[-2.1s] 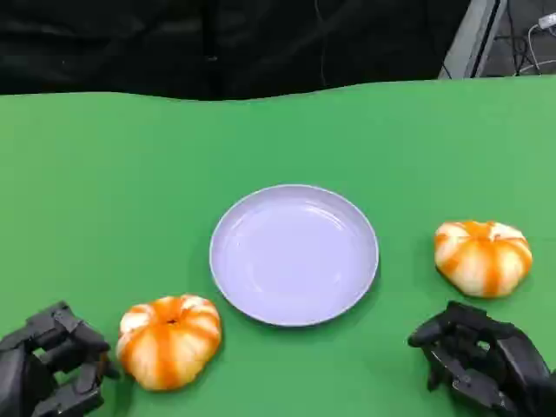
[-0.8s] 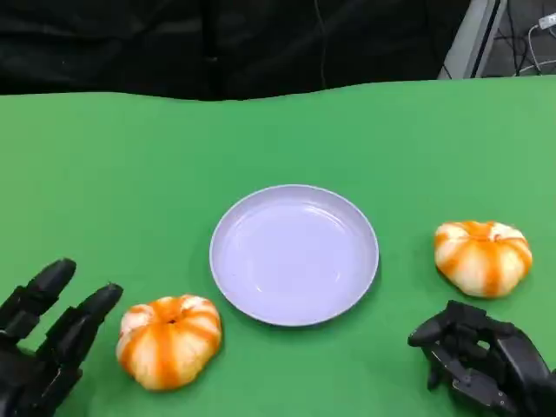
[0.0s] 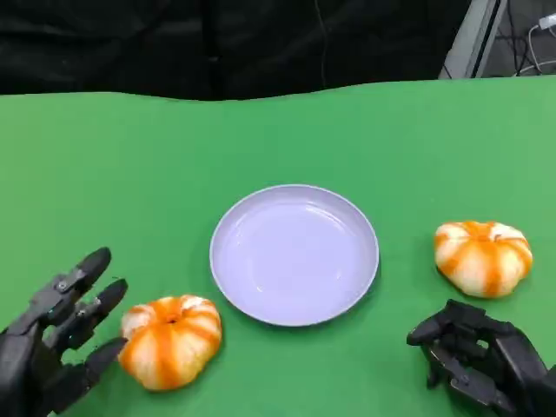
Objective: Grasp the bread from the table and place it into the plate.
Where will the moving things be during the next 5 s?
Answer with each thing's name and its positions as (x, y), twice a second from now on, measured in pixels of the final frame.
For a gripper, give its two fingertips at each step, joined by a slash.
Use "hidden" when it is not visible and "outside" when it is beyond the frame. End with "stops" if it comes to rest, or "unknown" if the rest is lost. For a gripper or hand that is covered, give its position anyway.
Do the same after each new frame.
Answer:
orange-striped bread bun: (169, 341) (169, 341) (170, 341) (171, 339) (172, 337) (171, 336) (169, 337) (159, 325) (155, 300) (180, 267) (211, 233)
left gripper: (125, 341)/(108, 250) (145, 357)/(125, 254) (174, 373)/(160, 267) (194, 383)/(194, 287) (189, 369)/(200, 285) (184, 363)/(204, 290) (178, 368)/(206, 304) (176, 358)/(194, 310) (173, 333)/(190, 284) (196, 303)/(217, 253) (226, 273)/(251, 223)

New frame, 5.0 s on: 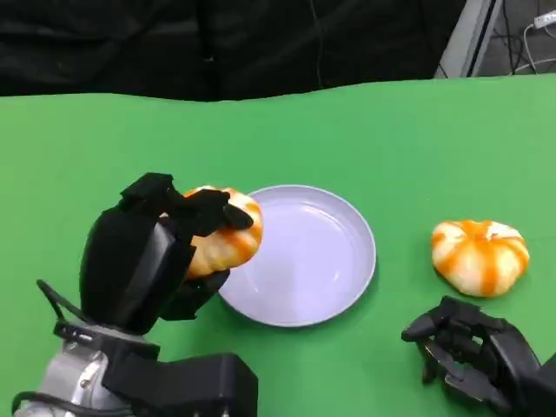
orange-striped bread bun: (211, 233) (267, 244) (282, 246) (275, 243) (273, 262) stops
left gripper: (226, 273)/(251, 223) (277, 289)/(303, 243) (289, 292)/(316, 247) (282, 287)/(308, 242) (295, 274)/(324, 188) (324, 251)/(325, 161) (271, 240)/(287, 132) (190, 252)/(212, 151) (144, 280)/(156, 199) (118, 322)/(121, 246) (95, 326)/(97, 257)

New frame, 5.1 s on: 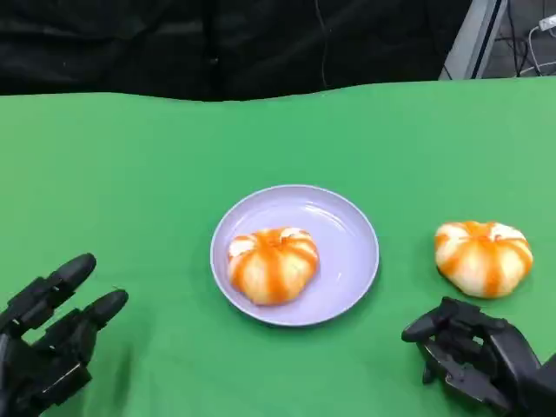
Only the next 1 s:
left gripper: (90, 325)/(93, 257) (78, 335)/(121, 330) (78, 339)/(115, 346)

